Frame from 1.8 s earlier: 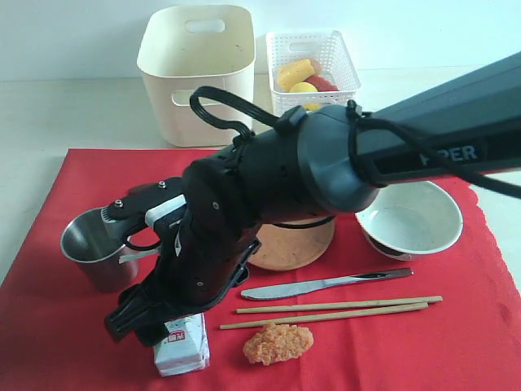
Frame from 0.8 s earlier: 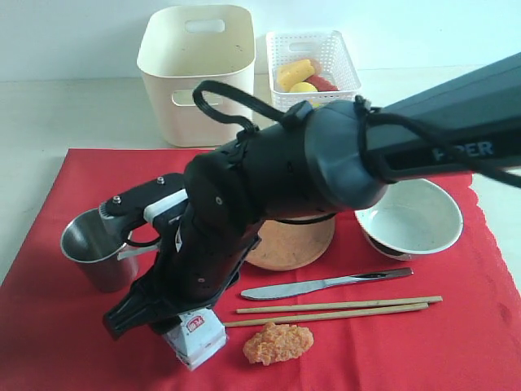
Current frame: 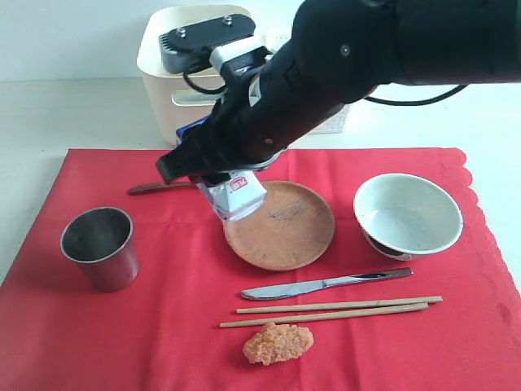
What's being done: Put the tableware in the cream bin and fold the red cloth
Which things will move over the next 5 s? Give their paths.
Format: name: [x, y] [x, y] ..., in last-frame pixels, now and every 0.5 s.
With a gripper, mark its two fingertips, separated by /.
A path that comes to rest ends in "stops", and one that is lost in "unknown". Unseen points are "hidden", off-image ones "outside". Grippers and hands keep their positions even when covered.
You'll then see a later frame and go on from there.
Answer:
small blue and white milk carton: [219, 171] [270, 101] [316, 65] [333, 42] [332, 47] [332, 65] [332, 84] stops
robot's right gripper: [190, 173]/[231, 154] [242, 99]/[282, 89] [301, 54]/[338, 49] [310, 28]/[344, 24] [312, 38]/[344, 34] [309, 42]/[345, 38] [315, 13]/[360, 11] outside [342, 78]/[342, 78] [240, 282]/[240, 282] [238, 368]/[261, 321]

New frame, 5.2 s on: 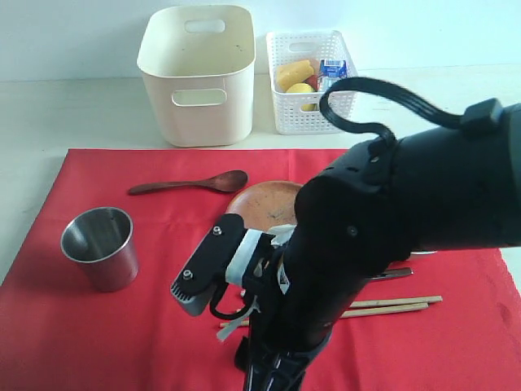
fried chicken piece: hidden hidden [269, 349] [269, 349] [269, 349] [269, 349] [270, 351] [247, 198] [287, 44] [328, 28] [328, 51]
robot's right gripper: [251, 385]/[275, 332] [262, 382]/[282, 327] [270, 357]/[275, 343] [273, 342]/[273, 341] [262, 369]/[274, 319] [262, 378]/[272, 328] [265, 372]/[271, 331] [223, 220]/[235, 180] [289, 49]/[314, 22] [321, 37]/[346, 23] [308, 60]/[331, 53]

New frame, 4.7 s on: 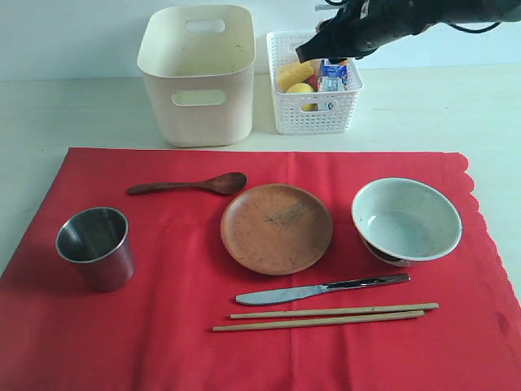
fried chicken piece: [333, 45] [325, 54] [319, 78] [316, 95] stops
robot's right gripper: [319, 51]/[343, 41] [305, 54]/[328, 49] [294, 51]/[336, 45] [314, 23]/[358, 17] [365, 8]/[367, 8] [398, 63]/[398, 63] [414, 123]/[414, 123] [448, 139]/[448, 139] [424, 161]/[454, 155] [410, 207]/[446, 198] [420, 217]/[429, 215]

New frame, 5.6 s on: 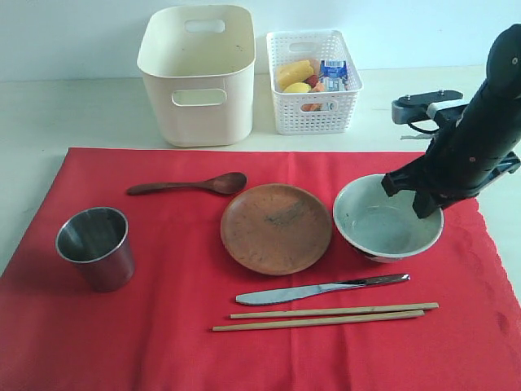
pale ceramic bowl: [388, 218] [396, 168] [353, 52] [256, 16] [227, 20] [216, 55] [209, 84] [208, 90] [208, 90] hidden hidden
robot's right gripper: [419, 212]/[426, 211] [429, 158]/[433, 158] [394, 41]/[397, 41] [291, 5]/[294, 6] [257, 16]/[259, 16] [238, 18]/[248, 18] [240, 35]/[269, 26] [310, 51]/[339, 39] [268, 65]/[291, 59] [150, 169]/[178, 153] [91, 214]/[131, 185]

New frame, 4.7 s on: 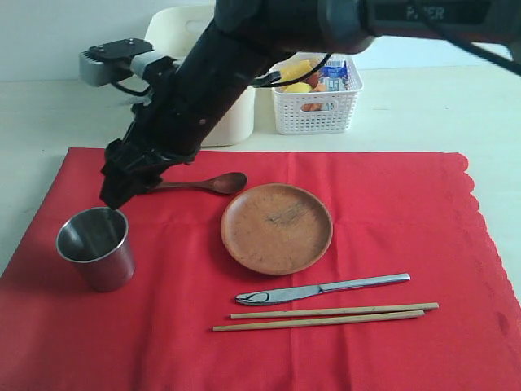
steel cup: [96, 248] [96, 248] [109, 250] [129, 170] [149, 90] [172, 20] [197, 15] [200, 54] [197, 81] stops
robot's right gripper: [106, 201]/[142, 175] [95, 230]/[134, 202] [118, 229]/[129, 220] [122, 224]/[125, 222] [116, 131]/[120, 129] outside [218, 10]/[222, 10] [207, 21]/[235, 21] [189, 46]/[225, 45] [234, 33]/[264, 21] [355, 124]/[355, 124]

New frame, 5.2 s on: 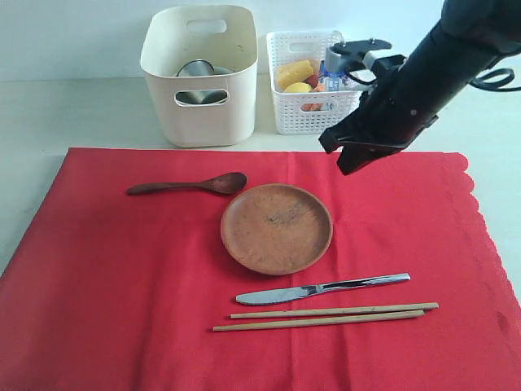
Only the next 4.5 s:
brown wooden plate: [277, 229] [277, 229] [276, 230] [273, 233] [273, 235] [266, 226] [232, 156] [197, 56] [199, 21] [196, 77]
robot's right gripper: [342, 166]/[343, 166] [314, 207]/[325, 204] [301, 215]/[327, 207] [308, 216]/[317, 214] [307, 216]/[317, 214] [307, 185]/[312, 183] [274, 146]/[278, 146] outside [247, 3]/[251, 6] outside/[264, 13]

